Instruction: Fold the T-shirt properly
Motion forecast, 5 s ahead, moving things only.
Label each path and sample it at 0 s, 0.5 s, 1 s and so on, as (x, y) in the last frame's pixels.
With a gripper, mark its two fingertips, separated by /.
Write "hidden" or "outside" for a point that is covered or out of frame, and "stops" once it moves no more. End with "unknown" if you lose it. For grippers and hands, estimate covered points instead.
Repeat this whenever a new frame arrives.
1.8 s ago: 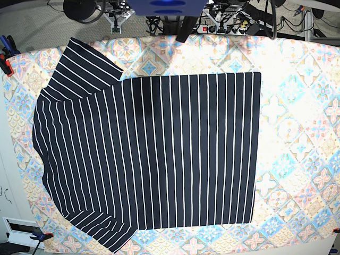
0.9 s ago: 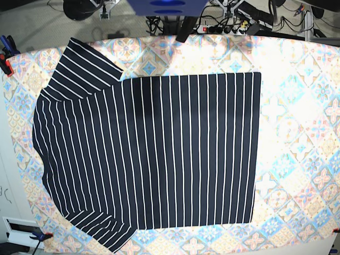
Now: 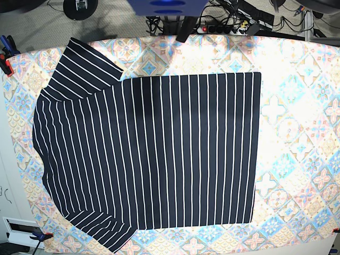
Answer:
robot's left gripper: outside (228, 13)/(228, 13) (231, 25)/(231, 25) (232, 52)/(232, 52) (254, 69)/(249, 72) (250, 69)/(245, 75) (243, 78)/(239, 85) (236, 82)/(235, 82) stops
robot's right gripper: outside (87, 4)/(87, 5) (70, 11)/(70, 11) (62, 24)/(62, 24) (61, 33)/(61, 33) (61, 33)/(61, 33) (61, 32)/(61, 32) (64, 46)/(57, 47) (75, 58)/(65, 56) (69, 55)/(59, 50) (80, 56)/(72, 54)

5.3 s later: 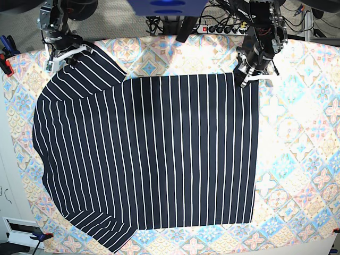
navy striped T-shirt: (144, 147) (145, 135) (146, 128) (147, 132) (148, 145) (149, 147) stops
robot's left gripper: (236, 81)/(236, 81) (240, 62)/(240, 63) (244, 44)/(244, 45) (248, 81)/(247, 81) (249, 115)/(248, 115) (251, 121)/(250, 121) (251, 122)/(251, 123) (256, 107)/(247, 115) (252, 92)/(245, 100) (248, 89)/(242, 98) (250, 89)/(246, 98)
robot's right gripper: (79, 55)/(79, 55) (66, 39)/(65, 38) (61, 23)/(61, 22) (58, 70)/(58, 70) (55, 114)/(55, 114) (62, 124)/(62, 124) (56, 135)/(55, 135) (53, 117)/(46, 116) (56, 97)/(48, 96) stops

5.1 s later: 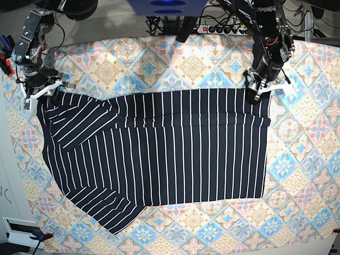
navy striped T-shirt: (150, 149) (150, 149) (150, 149) (150, 149) (148, 137) (147, 119) (146, 109) stops
robot's left gripper: (250, 91)/(246, 100) (245, 101)/(245, 101) (245, 100)/(245, 100) (245, 99)/(245, 99) (245, 94)/(245, 95) (245, 65)/(245, 66) (245, 55)/(245, 56) (249, 49)/(243, 56) (260, 37)/(253, 48) (268, 48)/(259, 57) (275, 103)/(266, 112)
robot's right gripper: (56, 97)/(48, 96) (54, 90)/(47, 87) (62, 93)/(55, 85) (65, 105)/(60, 97) (61, 92)/(60, 91) (47, 63)/(46, 63) (46, 54)/(45, 54) (39, 55)/(35, 50) (28, 59)/(23, 54) (22, 70)/(17, 65) (32, 97)/(26, 93)

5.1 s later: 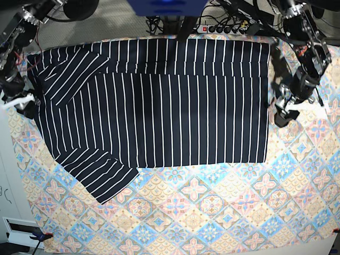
robot's left gripper: (280, 111)/(271, 121) (279, 138)/(269, 148) (276, 140)/(265, 151) (266, 138)/(255, 148) (246, 142)/(243, 144) (242, 133)/(241, 133) (247, 123)/(247, 123) (249, 121)/(248, 121) stops
robot's right gripper: (36, 107)/(30, 103) (59, 130)/(50, 129) (61, 131)/(52, 130) (61, 130)/(52, 129) (61, 130)/(52, 129) (56, 143)/(48, 144) (57, 140)/(45, 143) (60, 135)/(44, 138) (75, 133)/(58, 137) (70, 130)/(63, 132) (59, 127)/(58, 127)

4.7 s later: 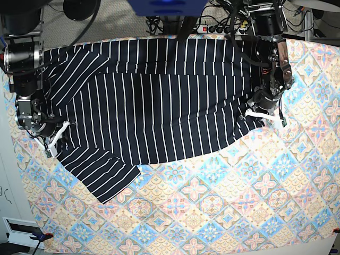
navy striped T-shirt: (145, 105) (142, 98) (142, 88) (143, 80) (141, 78) stops
robot's left gripper: (249, 116)/(248, 117) (250, 118)/(250, 119) (255, 110)/(255, 110) (272, 90)/(272, 90) (263, 70)/(262, 71) (266, 69)/(259, 72) (257, 69)/(250, 72) stops
robot's right gripper: (67, 132)/(67, 132) (52, 126)/(51, 126) (41, 108)/(40, 108) (51, 89)/(51, 89) (50, 89)/(49, 89) (38, 98)/(29, 100) (69, 120)/(57, 124) (87, 122)/(77, 127) (82, 128)/(72, 132) (81, 126)/(75, 128) (66, 115)/(66, 116)

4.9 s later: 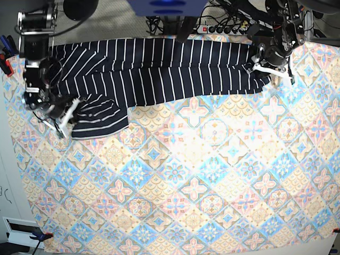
navy striped T-shirt: (140, 76) (142, 73) (143, 71) (145, 70) (146, 70) (146, 70) (146, 70) (146, 70) (145, 70) (163, 72) (170, 74)
robot's left gripper: (257, 69)/(250, 72) (257, 73)/(250, 76) (257, 77)/(250, 80) (257, 77)/(250, 80) (258, 77)/(251, 80) (262, 73)/(246, 79) (266, 72)/(250, 78) (257, 73)/(240, 77) (243, 66)/(226, 69) (253, 75)/(251, 76) (275, 86)/(272, 87)
robot's right gripper: (77, 117)/(76, 117) (48, 95)/(47, 95) (51, 66)/(51, 66) (47, 57)/(47, 57) (38, 52)/(33, 55) (63, 69)/(57, 71) (75, 73)/(69, 76) (75, 75)/(69, 79) (81, 78)/(75, 82) (81, 78)/(76, 81) (90, 76)/(84, 79)

